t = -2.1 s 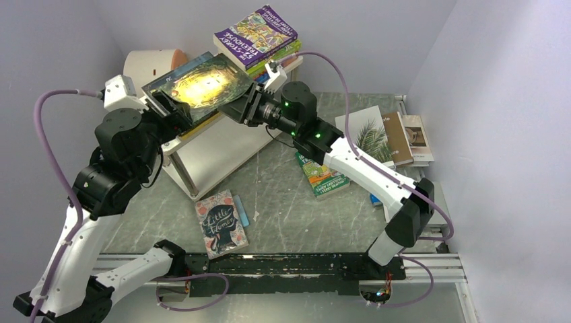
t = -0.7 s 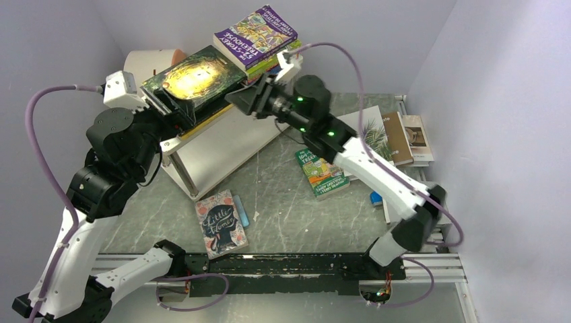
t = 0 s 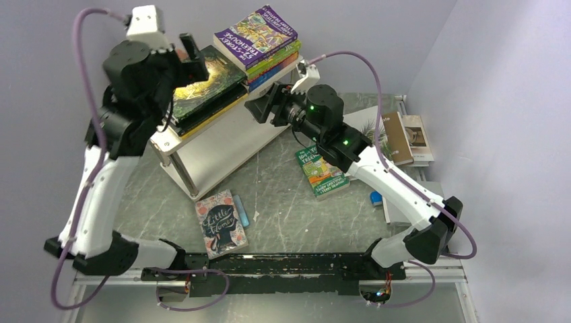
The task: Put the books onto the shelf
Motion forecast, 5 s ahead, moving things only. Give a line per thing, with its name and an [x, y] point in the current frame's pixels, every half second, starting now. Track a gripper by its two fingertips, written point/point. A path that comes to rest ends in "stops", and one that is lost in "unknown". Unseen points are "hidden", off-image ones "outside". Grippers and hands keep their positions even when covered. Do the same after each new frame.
robot's left gripper: [165, 58]/[201, 54] [158, 52]/[187, 51] [171, 64]/[189, 63] [180, 66]/[188, 66] [183, 67]/[187, 68] [176, 63]/[187, 63] [180, 67]/[186, 67] [179, 66]/[183, 67] [181, 69]/[183, 69] [177, 66]/[185, 67] [170, 68]/[179, 68]
robot's right gripper: [247, 102]/[264, 102] [244, 127]/[260, 126] [225, 129]/[241, 126] [211, 116]/[222, 113] [209, 114]/[217, 112] [212, 115]/[222, 111] [208, 103]/[214, 102] [206, 99]/[211, 99] [208, 103]/[216, 102] [210, 104]/[219, 103] [211, 105]/[222, 104]

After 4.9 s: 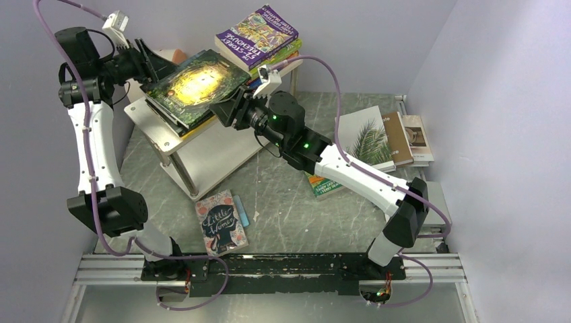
robot's left gripper: [170, 67]/[180, 68] [173, 71]/[180, 72] [175, 74]/[180, 76] [175, 74]/[181, 76] [173, 69]/[180, 71] [174, 71]/[181, 73] [174, 71]/[181, 73] [176, 72]/[181, 74] [172, 68]/[178, 70] [142, 67]/[151, 64] [131, 76]/[144, 70]
robot's right gripper: [211, 105]/[221, 104] [210, 107]/[222, 106] [208, 107]/[221, 107] [204, 106]/[217, 106] [208, 112]/[218, 112] [205, 111]/[209, 111] [200, 106]/[204, 107] [211, 110]/[225, 111] [225, 114]/[240, 116] [210, 108]/[217, 108] [204, 103]/[208, 103]

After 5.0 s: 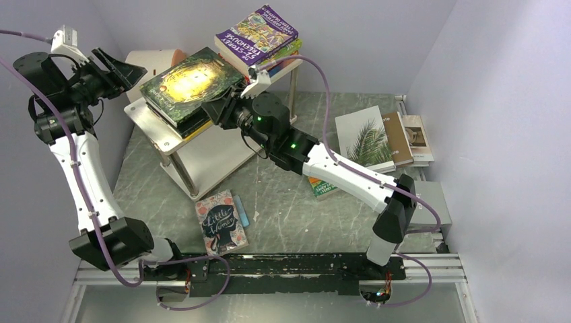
robot's left gripper: [131, 76]/[144, 70] [119, 92]/[140, 82] [137, 120]/[157, 109] [135, 167]/[157, 153] [159, 205]/[178, 189] [184, 221]/[200, 203] [197, 228]/[207, 213] [200, 229]/[207, 219] [200, 231]/[208, 218] [202, 229]/[205, 222] [203, 228]/[206, 223]
robot's right gripper: [204, 103]/[209, 103] [221, 95]/[239, 96] [242, 112]/[263, 111] [265, 177]/[284, 173] [251, 202]/[268, 199] [235, 215]/[247, 213] [235, 215]/[241, 214] [230, 211]/[243, 208] [235, 225]/[252, 219] [234, 231]/[243, 229] [221, 218]/[229, 217]

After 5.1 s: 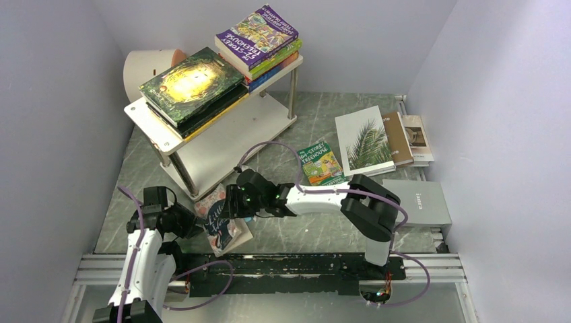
floral Little Women book: [222, 220] [223, 220] [249, 185] [273, 151] [263, 128] [244, 133] [243, 137] [240, 108] [235, 63] [240, 52] [261, 56]
light blue marker: [244, 208] [244, 207] [253, 203] [260, 199] stops
robot's left gripper: [203, 228]/[206, 222] [200, 228]/[207, 215] [173, 209]/[184, 192] [114, 163]/[132, 145] [138, 99]/[165, 97] [213, 118]/[222, 138] [220, 125]/[223, 133] [215, 100]/[217, 103] [195, 54]/[196, 53] [204, 52]/[204, 50] [226, 71]/[229, 71]
robot's right gripper: [219, 217]/[229, 216] [227, 213]/[228, 213] [254, 184]/[256, 184] [284, 152]/[285, 152] [279, 134]/[280, 133] [264, 138]/[265, 136] [260, 147]/[260, 145] [266, 125]/[279, 109] [267, 96]/[275, 99] [265, 79]/[264, 80] [291, 76]/[290, 76]

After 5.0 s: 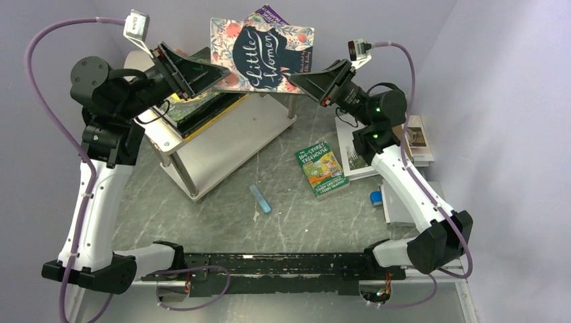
floral Little Women book: [261, 56] [258, 58] [253, 48] [247, 37] [258, 20] [266, 19] [260, 25] [259, 30] [266, 32] stops
robot's left gripper: [225, 70]/[229, 70] [233, 72]/[233, 72] [228, 59]/[228, 57] [226, 57]/[226, 55] [219, 50]/[220, 45] [216, 47]/[219, 42] [214, 52]/[218, 48] [213, 55]/[218, 49] [211, 59]/[217, 54] stops
robot's right gripper: [290, 76]/[289, 76] [290, 74]/[288, 74] [269, 66]/[266, 69] [254, 55]/[255, 59] [268, 31]/[268, 34] [271, 31]/[272, 35] [268, 38]/[268, 42] [269, 31]/[274, 40] [275, 32]/[288, 42] [281, 41]/[296, 49] [282, 42]/[289, 48]

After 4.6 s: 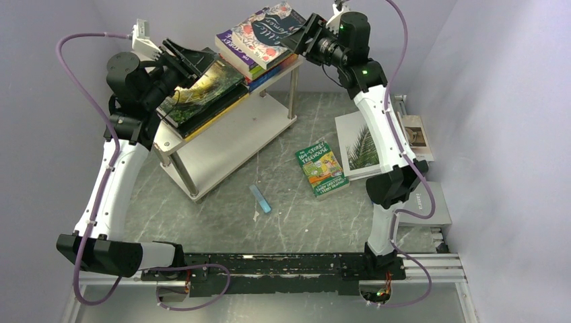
floral Little Women book: [269, 31] [266, 33] [262, 33] [261, 33] [259, 32] [256, 31] stops
robot's left gripper: [210, 61]/[216, 55] [211, 61]/[217, 56] [211, 64]/[220, 55] [212, 63]/[219, 56] [212, 64]/[219, 57] [212, 64]/[220, 57] [212, 64]/[220, 56] [208, 63]/[218, 55] [198, 65]/[214, 62] [203, 122]/[219, 136] [226, 166]/[234, 188]
robot's right gripper: [283, 41]/[296, 48] [280, 41]/[287, 47] [276, 46]/[288, 56] [279, 48]/[283, 51] [273, 50]/[277, 53] [265, 45]/[270, 49] [263, 41]/[268, 45] [268, 43]/[275, 47] [299, 74]/[316, 79] [328, 142]/[349, 150] [346, 163]/[365, 176]

